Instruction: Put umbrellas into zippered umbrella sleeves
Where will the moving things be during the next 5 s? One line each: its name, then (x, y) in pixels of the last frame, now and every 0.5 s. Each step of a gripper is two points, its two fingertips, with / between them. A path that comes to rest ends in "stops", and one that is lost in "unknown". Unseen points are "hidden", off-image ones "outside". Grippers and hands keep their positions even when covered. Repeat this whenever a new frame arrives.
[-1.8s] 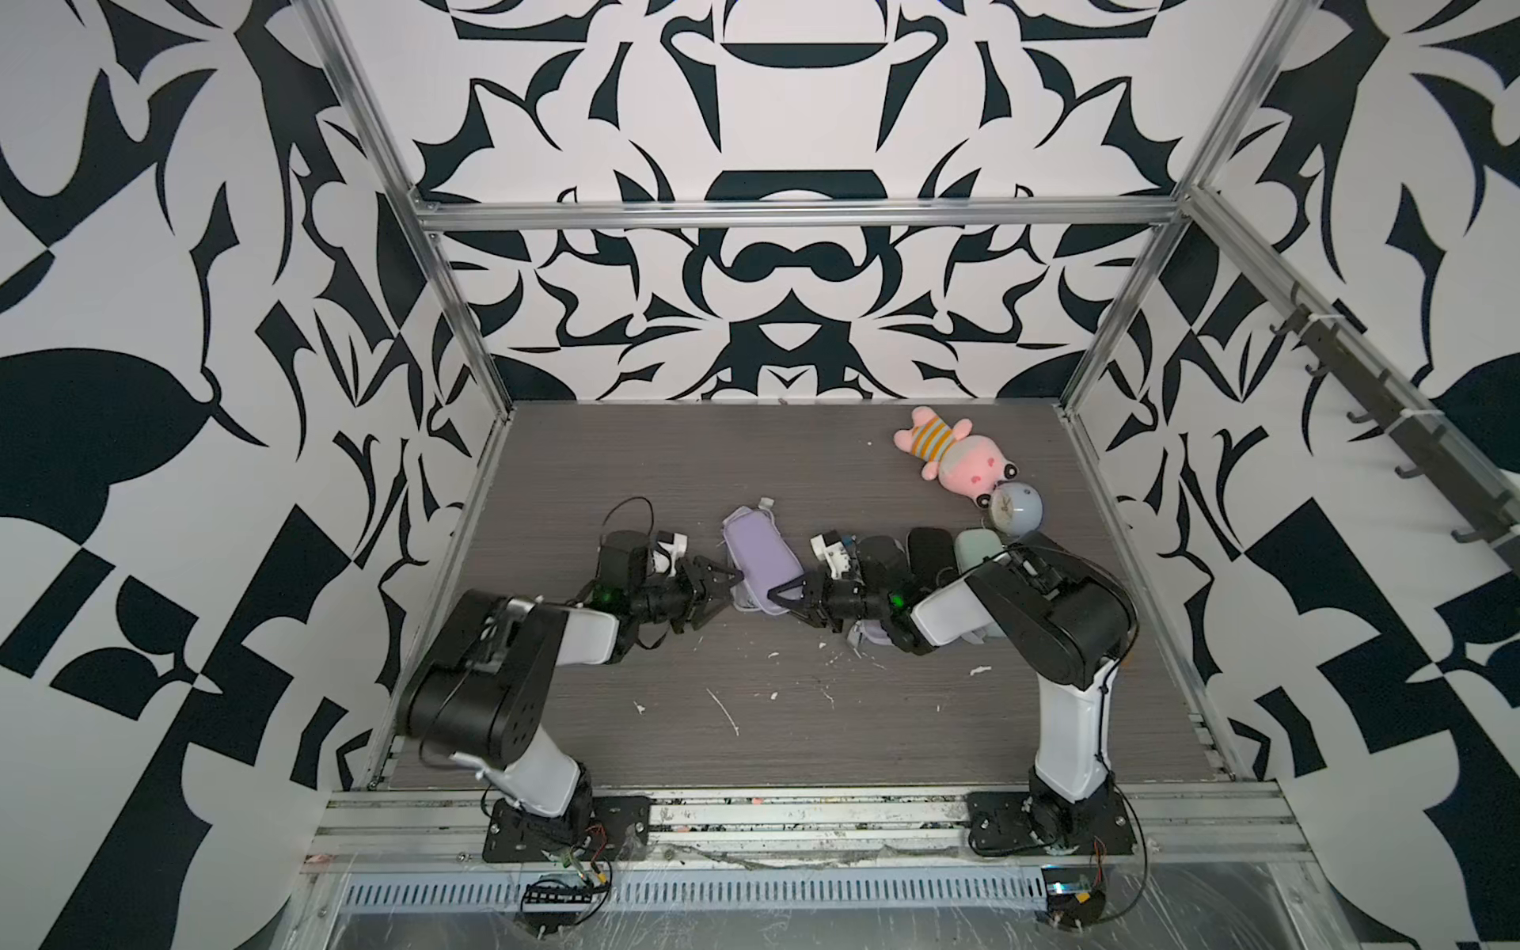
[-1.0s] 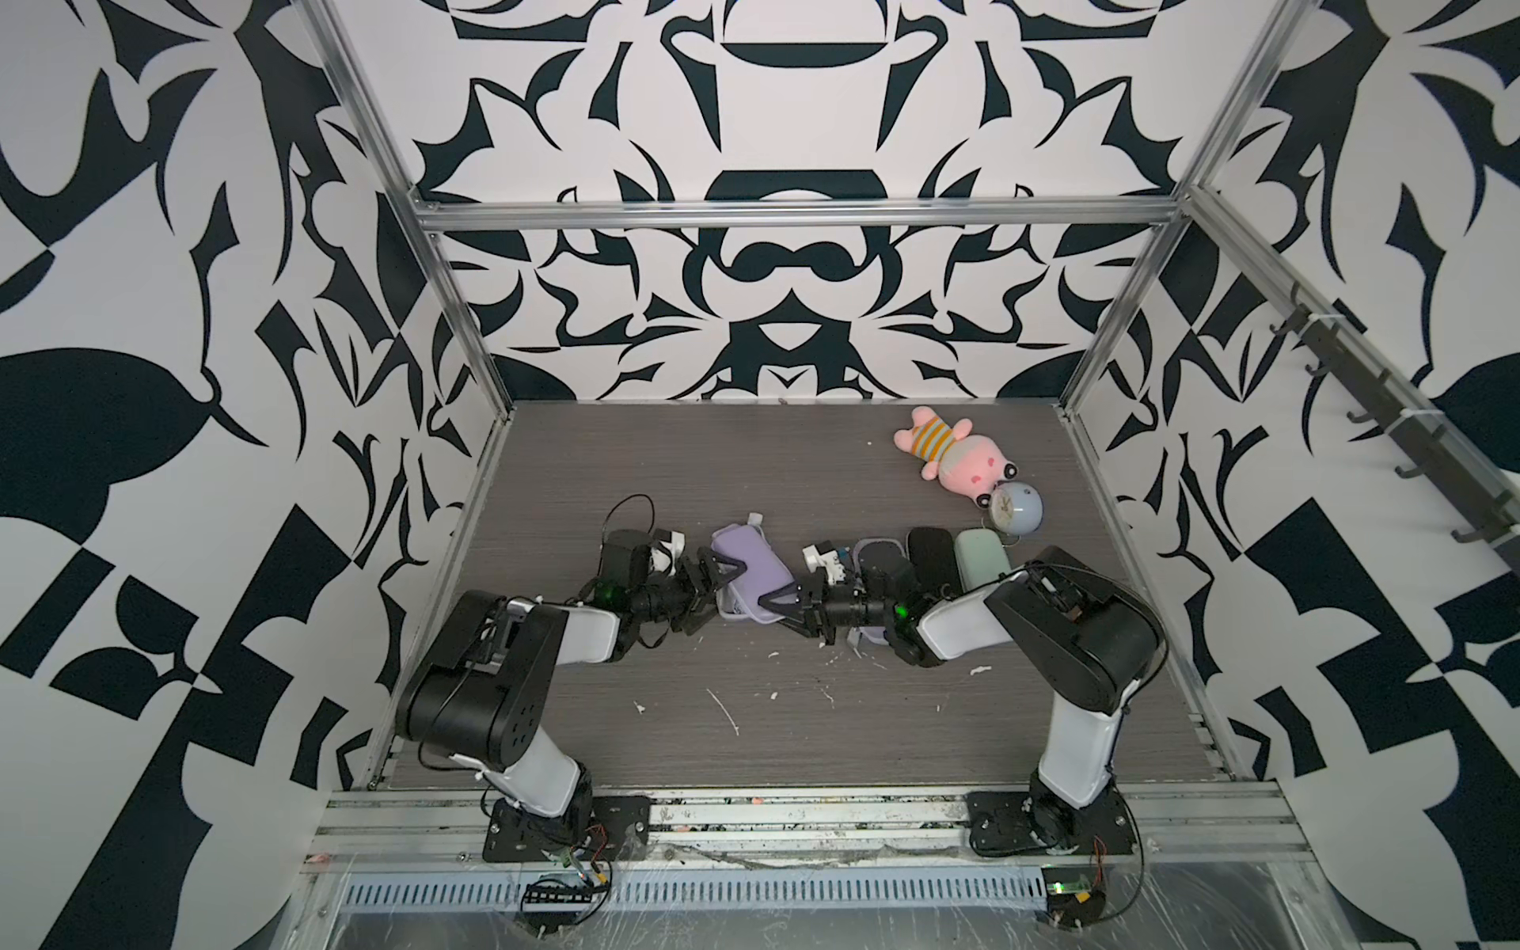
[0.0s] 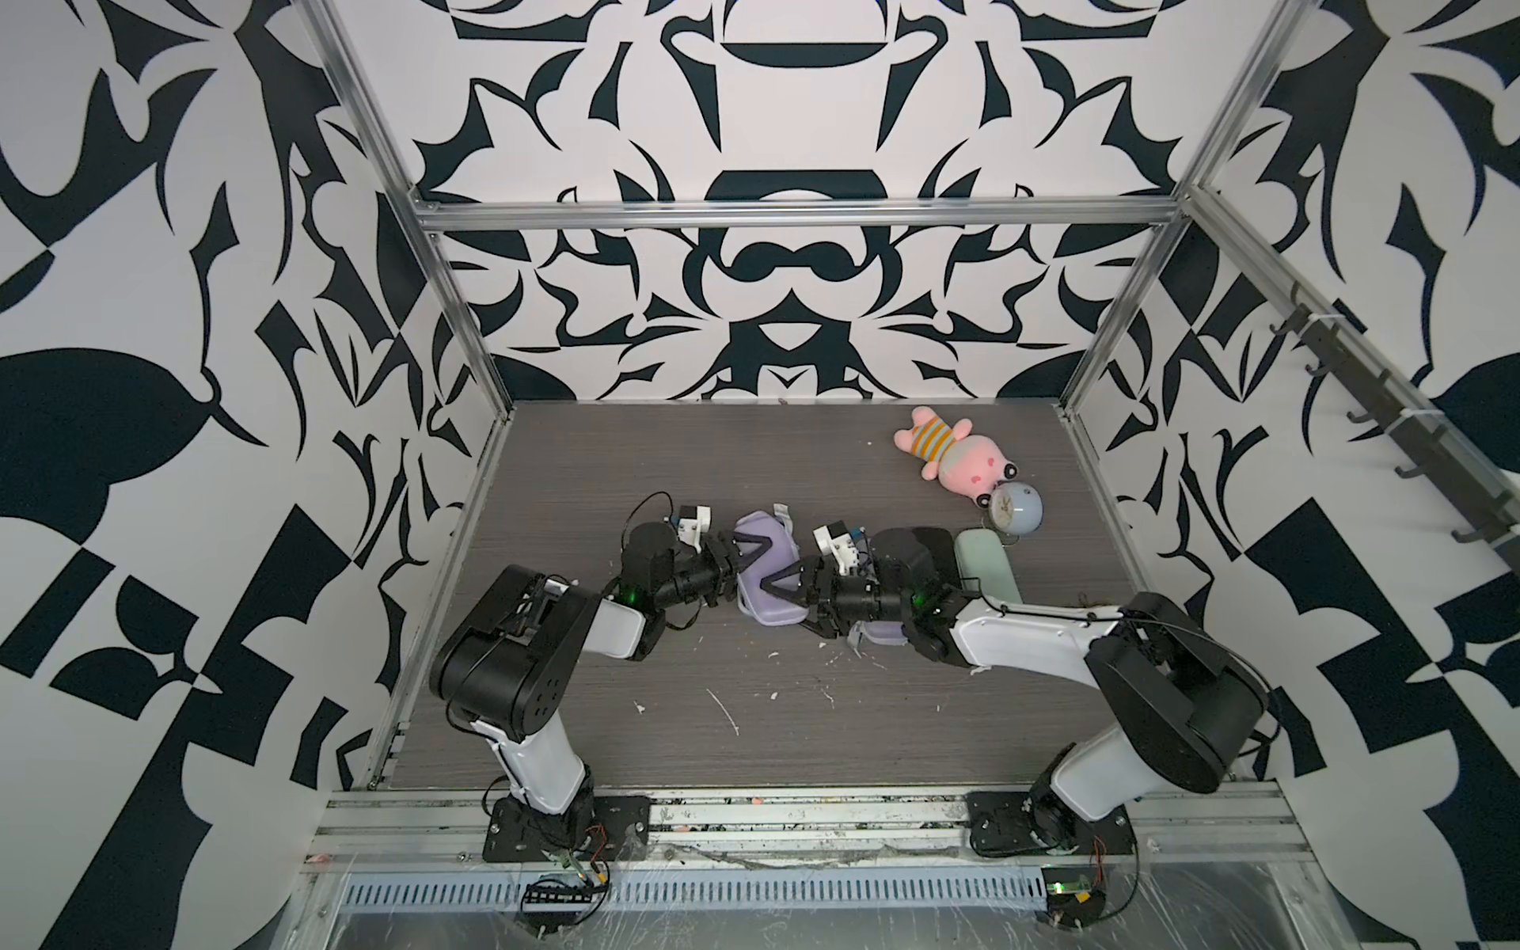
lavender zippered umbrella sleeve: (769, 565) (786, 550) (792, 537) (781, 527) (777, 534) (776, 545) (775, 555) (774, 565) (775, 569) (775, 550) (766, 530)
robot's left gripper: (764, 562)/(771, 543) (787, 546)/(791, 529) (793, 535)/(801, 516) (779, 516)/(785, 505) (781, 515)/(789, 512) (785, 530)/(794, 528) (784, 539)/(794, 537) (782, 546)/(792, 544) (779, 549)/(790, 544) (784, 538)/(793, 529) (760, 516)/(770, 506)
robot's right gripper: (765, 585)/(779, 608) (779, 582)/(789, 597) (786, 576)/(789, 582) (818, 571)/(829, 578) (825, 580)/(842, 561) (812, 557)/(828, 538) (812, 554)/(823, 537) (812, 558)/(812, 558) (794, 599)/(794, 599) (777, 627)/(777, 626) (820, 582)/(846, 569)

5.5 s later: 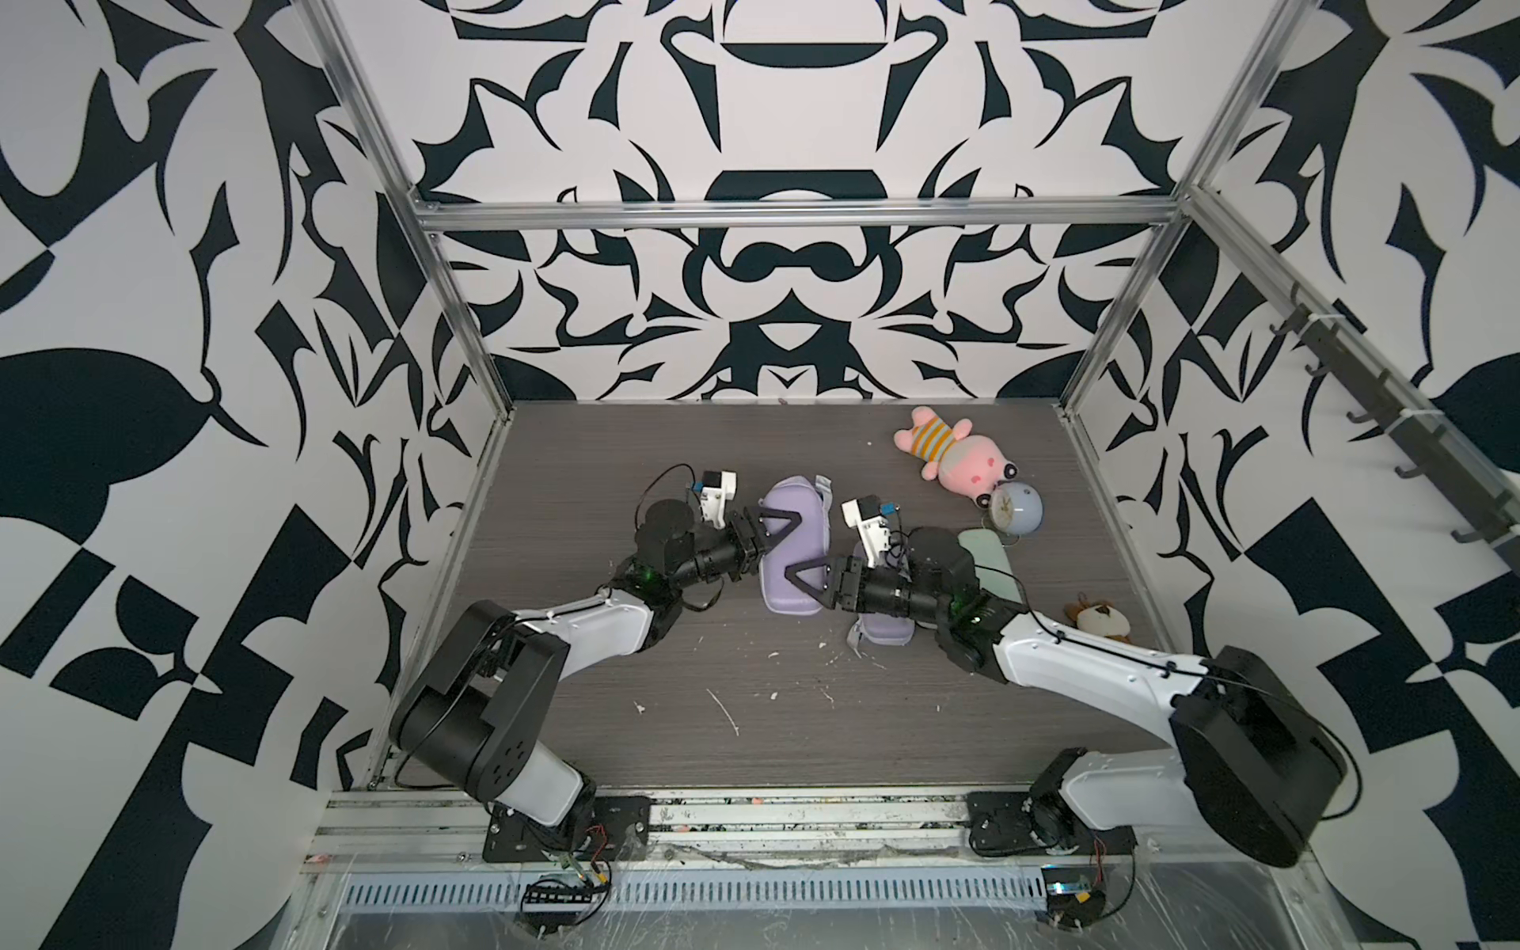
lavender zippered umbrella sleeve: (793, 546) (791, 540) (785, 549) (779, 557) (776, 557) (775, 554) (772, 551) (756, 521) (758, 511) (765, 506) (770, 503)
robot's left gripper: (793, 534)/(801, 519) (771, 532)/(785, 511) (771, 529)/(782, 511) (778, 519)/(780, 514) (774, 518)/(778, 513) (773, 518)/(778, 514) (769, 511)/(775, 507) (744, 470)/(752, 468) (760, 449)/(769, 454) (771, 457)/(779, 462) (776, 461)/(785, 467)
robot's right gripper: (789, 574)/(803, 577) (792, 563)/(793, 565) (786, 580)/(787, 584) (816, 572)/(825, 579) (811, 626)/(824, 609) (802, 609)/(809, 598) (796, 607)/(796, 607) (774, 626)/(776, 624) (793, 598)/(819, 566) (776, 562)/(796, 538) (780, 550)/(792, 535)

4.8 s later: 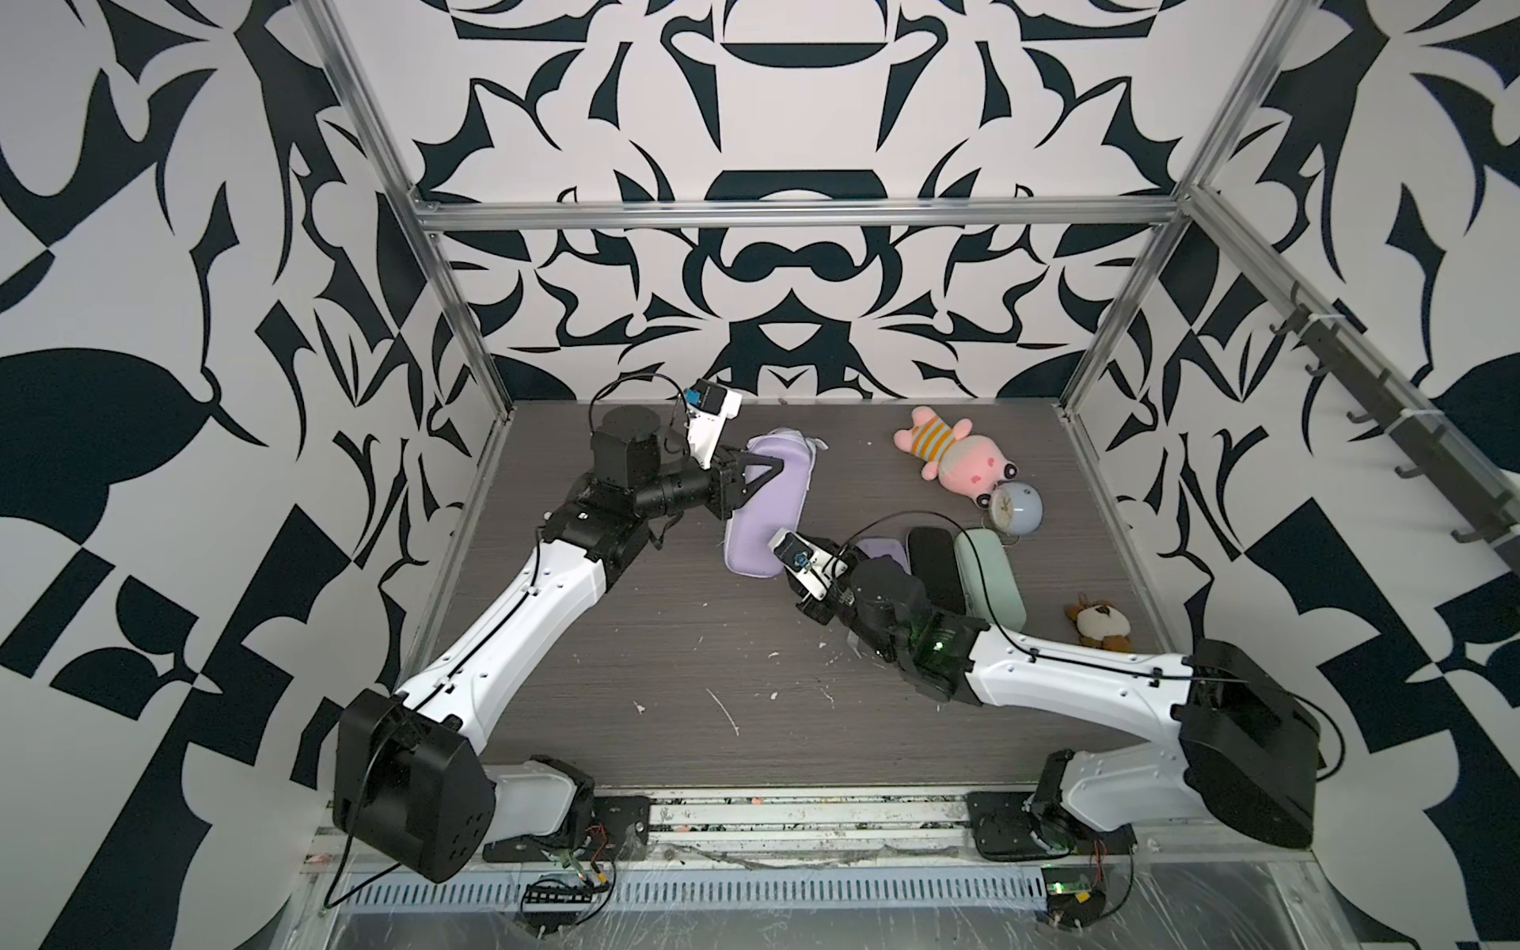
lavender zippered umbrella sleeve: (769, 503) (772, 503) (760, 501) (750, 491) (739, 481) (729, 470) (751, 472) (779, 484) (781, 515) (781, 527) (765, 489)
robot's left gripper: (774, 460)/(783, 465) (776, 460)/(784, 466) (756, 455)/(766, 457) (730, 451)/(740, 450) (707, 432)/(717, 428) (702, 439)/(708, 433) (733, 448)/(739, 441) (689, 467)/(711, 445) (732, 527)/(760, 507) (763, 525)/(770, 515) (743, 488)/(756, 481)
robot's right gripper: (779, 554)/(793, 536) (780, 546)/(781, 545) (756, 581)/(756, 581) (736, 573)/(736, 573) (697, 558)/(714, 551) (787, 526)/(805, 538) (768, 508)/(772, 517) (832, 498)/(834, 504) (812, 538)/(814, 543) (813, 552)/(814, 557) (841, 579)/(851, 575)

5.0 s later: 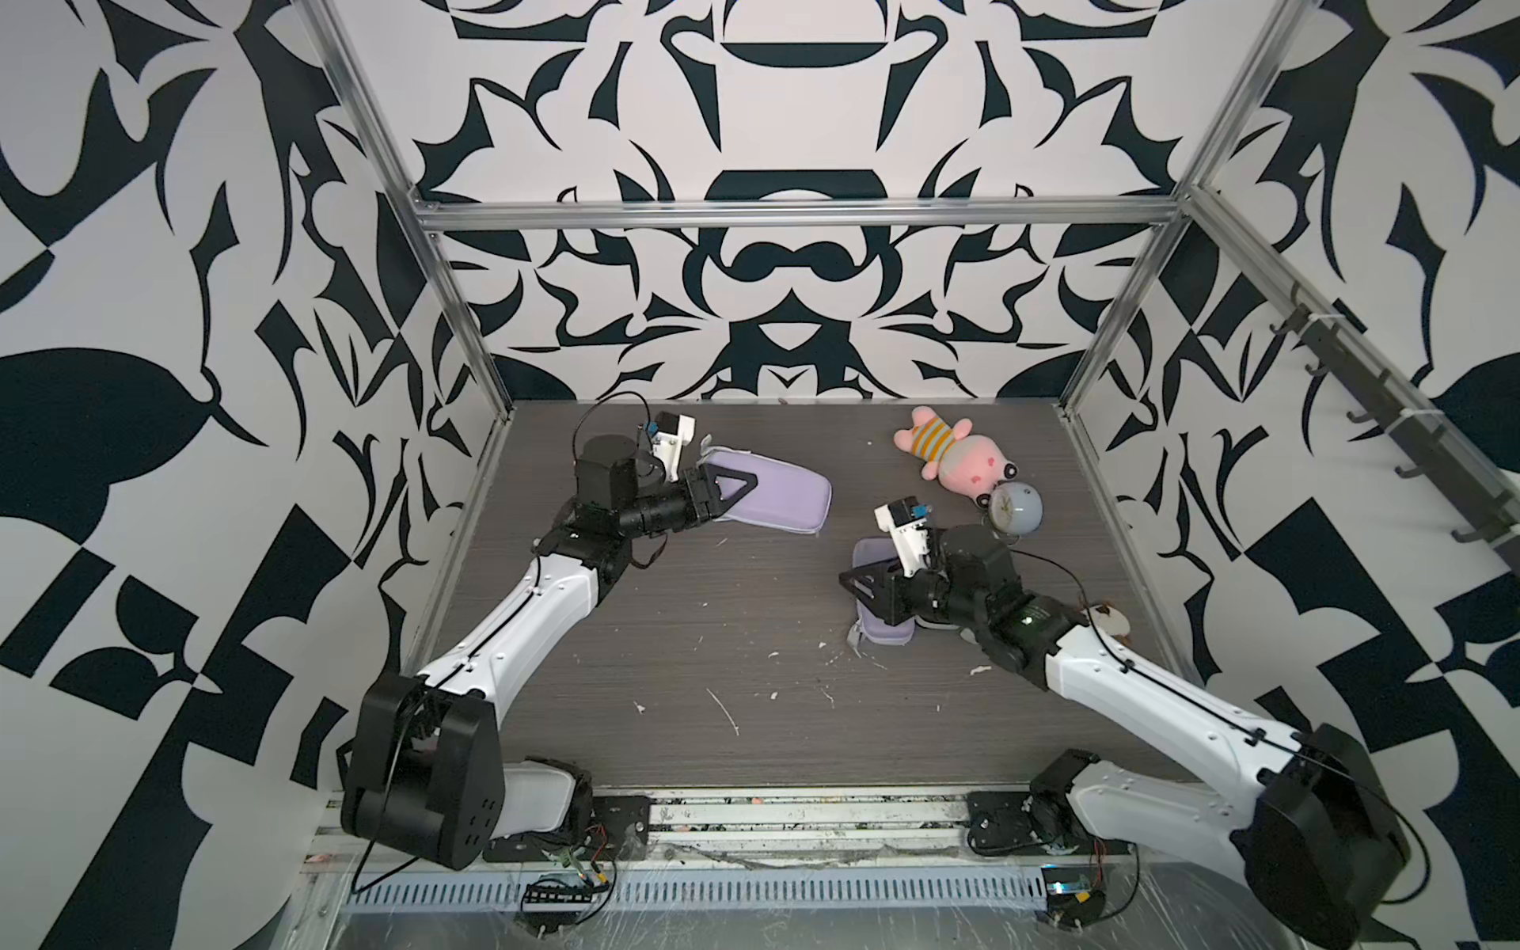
lavender zippered umbrella sleeve: (765, 489) (774, 487) (777, 487) (786, 490) (796, 494) (797, 494) (798, 487) (769, 545) (756, 560) (740, 530) (748, 530)
robot's left gripper: (743, 488)/(756, 481) (751, 485)/(765, 479) (756, 484)/(770, 479) (752, 491)/(766, 482) (768, 499)/(780, 488) (767, 498)/(774, 484) (756, 509)/(766, 487) (744, 513)/(772, 502) (772, 530)/(780, 527) (744, 488)/(753, 484) (755, 489)/(763, 485)
robot's right gripper: (841, 579)/(851, 575) (822, 552)/(837, 542) (819, 531)/(820, 530) (788, 542)/(788, 541) (747, 540)/(759, 535) (813, 505)/(829, 516) (812, 491)/(813, 493) (782, 535)/(784, 535) (773, 559)/(777, 559) (784, 598)/(795, 587) (779, 575)/(789, 561)

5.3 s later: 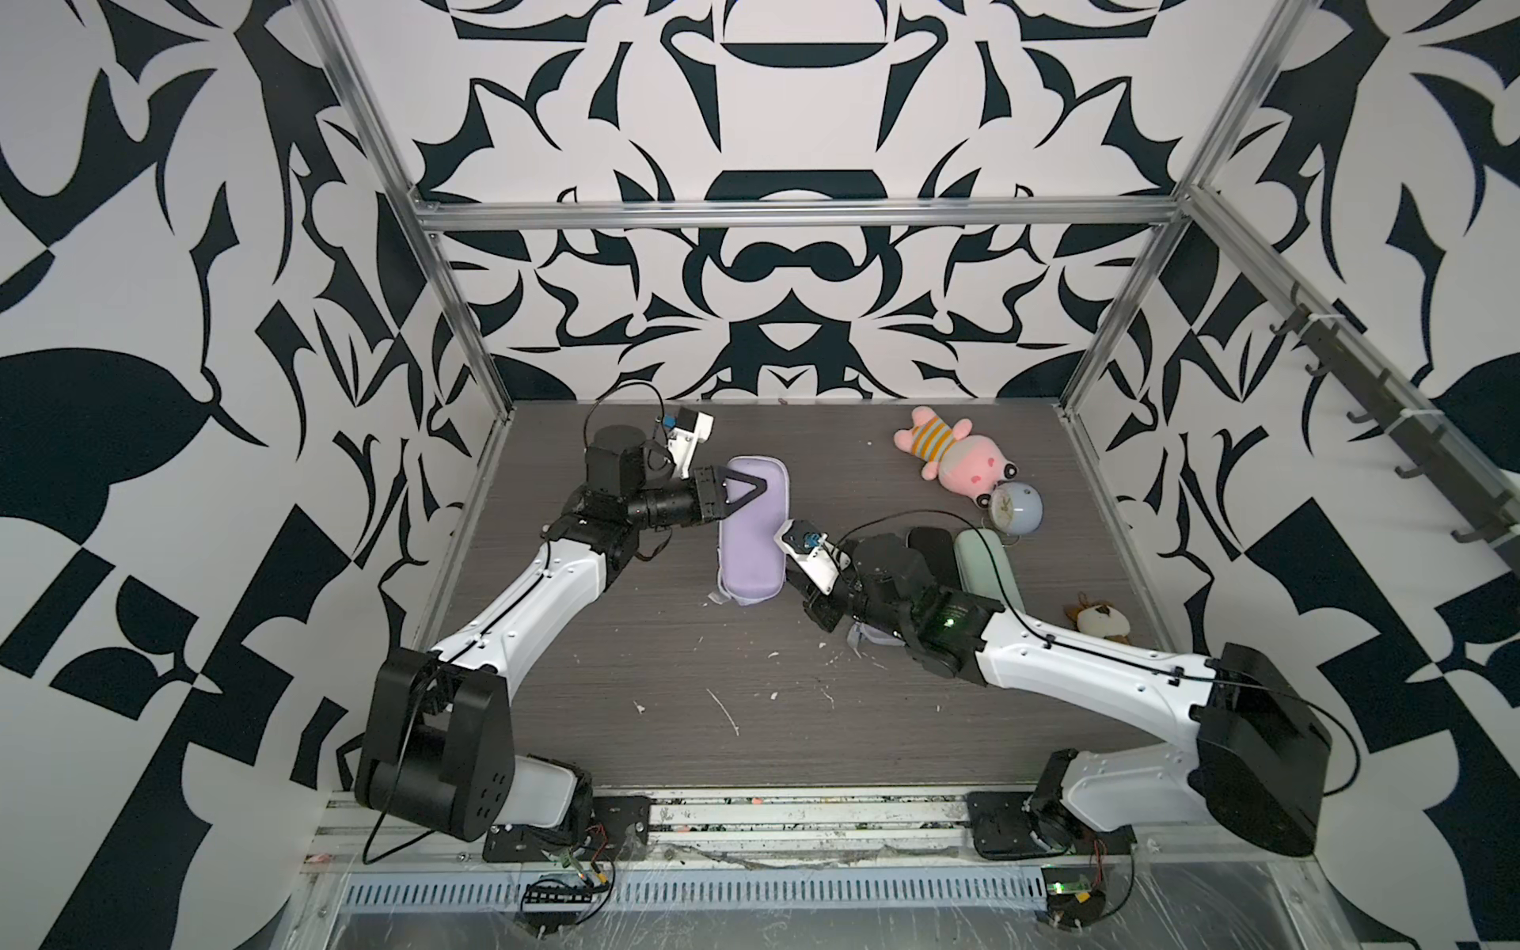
lavender zippered umbrella sleeve: (753, 530) (755, 529) (750, 511) (746, 546) (760, 620) (755, 628) (756, 626) (757, 616) (755, 599) (752, 577) (759, 548)
robot's left gripper: (758, 491)/(767, 488) (762, 496)/(771, 493) (753, 462)/(763, 461) (742, 531)/(751, 522) (735, 605)/(748, 585) (735, 612)/(747, 593) (732, 606)/(741, 589) (733, 602)/(740, 585) (732, 594)/(739, 578) (725, 587)/(731, 572) (771, 515)/(777, 509)
robot's right gripper: (777, 570)/(785, 557) (774, 571)/(776, 567) (744, 616)/(744, 616) (794, 572)/(816, 570) (804, 618)/(830, 648) (774, 643)/(802, 679) (776, 644)/(780, 649) (787, 637)/(802, 658) (783, 660)/(789, 669) (794, 652)/(796, 655) (818, 609)/(829, 599)

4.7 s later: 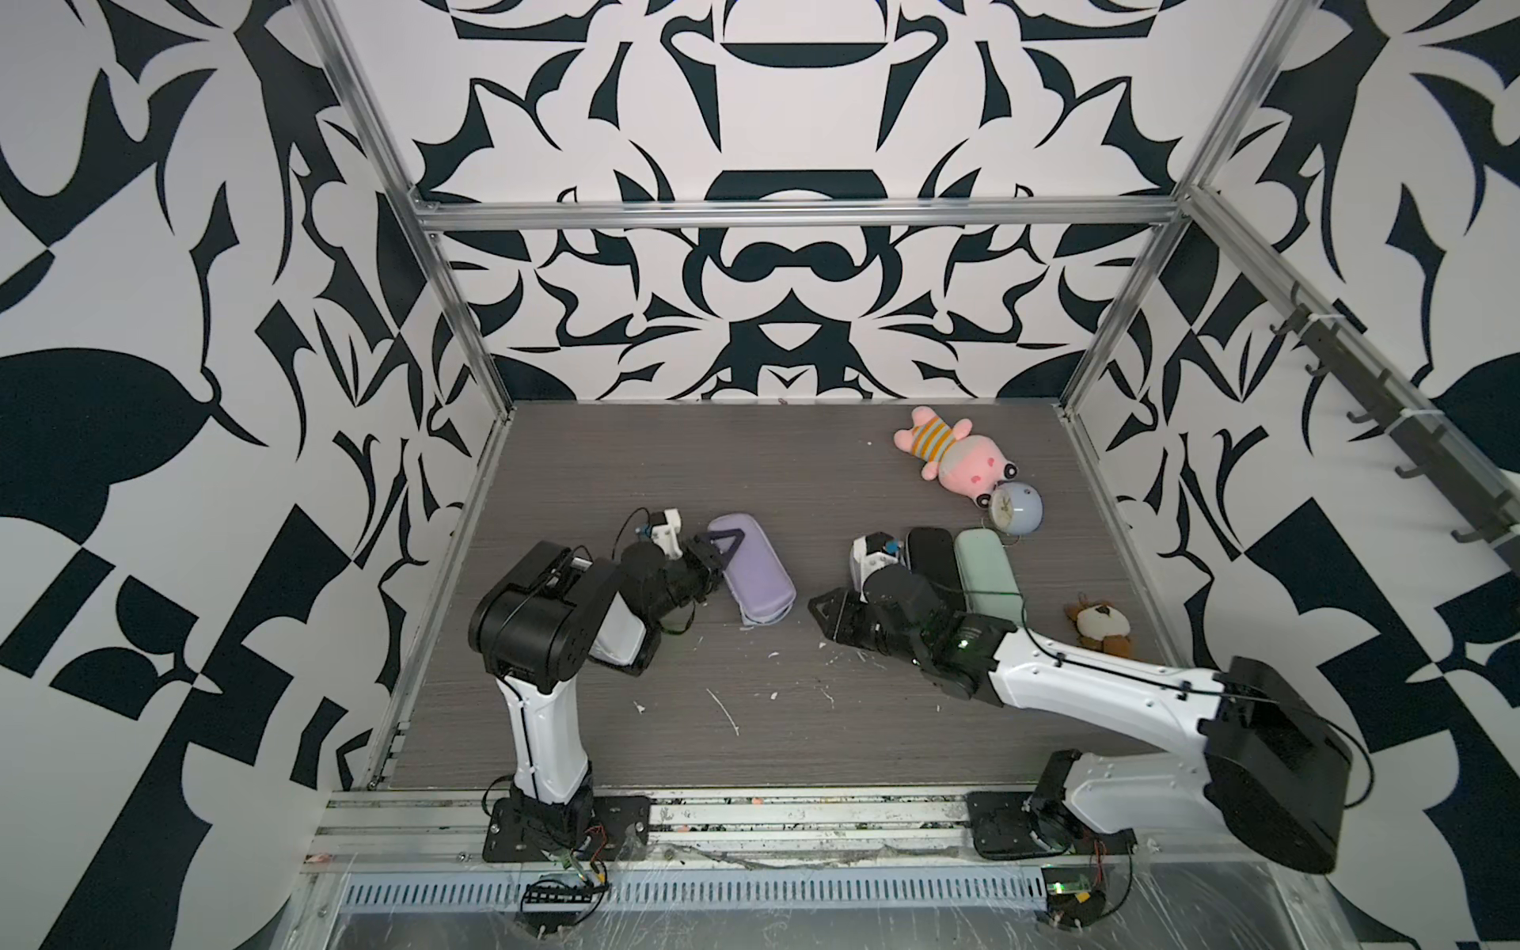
lavender zippered umbrella sleeve: (751, 568) (765, 534) (760, 546) (762, 546) (760, 539) (751, 530) (743, 532) (751, 532) (769, 560) (789, 601) (791, 602)
robot's left gripper: (739, 547)/(743, 534) (770, 498)/(779, 500) (769, 510)/(779, 512) (774, 511)/(784, 513) (764, 503)/(775, 504) (748, 494)/(761, 492) (733, 497)/(747, 491) (735, 497)/(750, 491) (755, 532)/(768, 525) (769, 577)/(802, 559) (628, 509)/(694, 507)
robot's right gripper: (807, 608)/(818, 611) (820, 610)/(830, 597) (786, 601)/(795, 587) (780, 589)/(789, 577) (778, 594)/(778, 594) (751, 611)/(751, 610) (736, 610)/(736, 609) (719, 600)/(719, 600) (716, 609)/(733, 599) (836, 547)/(857, 538) (1003, 519)/(1040, 526)

